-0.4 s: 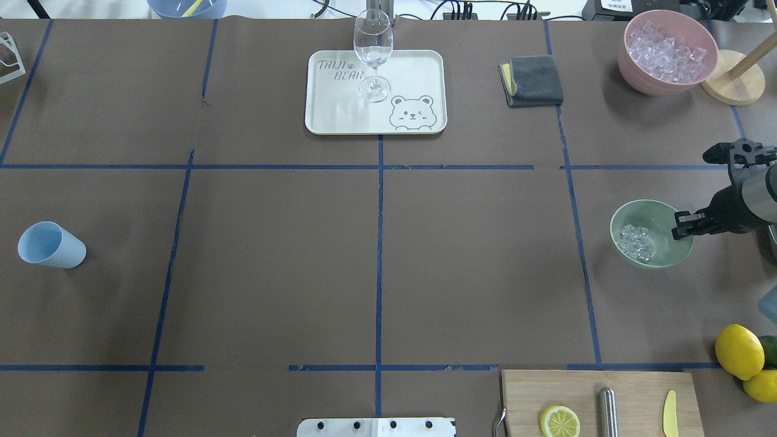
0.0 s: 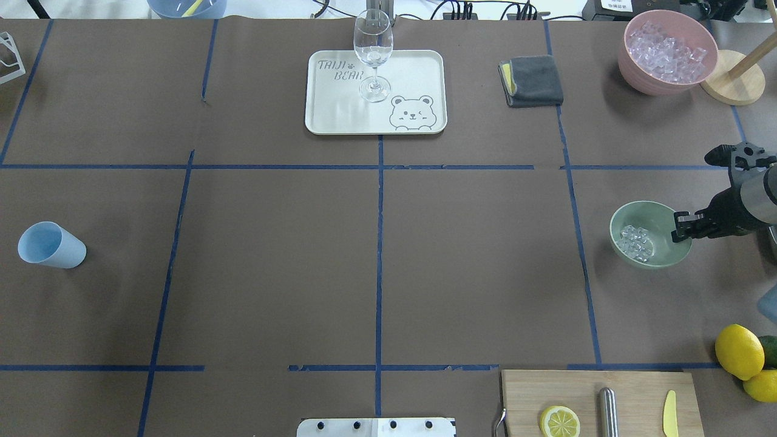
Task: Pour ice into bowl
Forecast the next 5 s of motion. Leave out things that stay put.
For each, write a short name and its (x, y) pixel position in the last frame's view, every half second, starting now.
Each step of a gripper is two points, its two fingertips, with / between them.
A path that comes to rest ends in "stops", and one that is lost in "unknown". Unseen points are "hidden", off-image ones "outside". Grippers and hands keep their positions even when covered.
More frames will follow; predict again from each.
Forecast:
robot's right gripper: (675, 238)/(678, 238) (678, 242)/(682, 242) (670, 232)/(699, 234) (708, 199)/(750, 206) outside outside outside outside outside outside outside

